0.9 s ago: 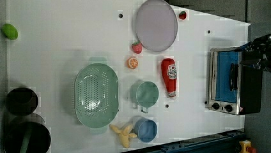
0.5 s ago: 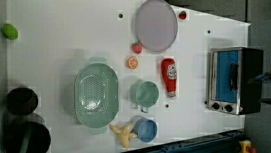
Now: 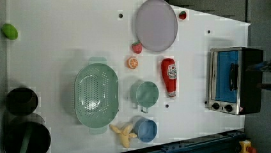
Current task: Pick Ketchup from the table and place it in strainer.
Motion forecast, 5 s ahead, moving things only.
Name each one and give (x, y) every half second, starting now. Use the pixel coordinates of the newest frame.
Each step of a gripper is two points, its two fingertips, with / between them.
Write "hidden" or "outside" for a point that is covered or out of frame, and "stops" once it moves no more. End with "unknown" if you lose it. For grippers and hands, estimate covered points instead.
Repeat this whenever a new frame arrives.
red plush ketchup bottle: (169, 76) (169, 76) (169, 76) (169, 76) (169, 76) (169, 76) (178, 75) (206, 74) (209, 76) (186, 82) (137, 89)
robot gripper: (246, 68)/(257, 86) (223, 72)/(235, 84) (199, 76)/(213, 82) (175, 80)/(191, 80) (169, 80)/(183, 79) (165, 80)/(174, 79) (173, 79)/(181, 78) (199, 77)/(207, 77) (200, 79)/(209, 78) (177, 85)/(186, 85) (128, 95)/(138, 94)

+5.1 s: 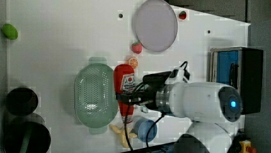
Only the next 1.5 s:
red plush ketchup bottle: (124, 91) (106, 95) (96, 94) (94, 94)
robot gripper: (116, 97)/(126, 96) (97, 97)/(107, 96) (90, 94)/(104, 93) (92, 92)/(112, 91)

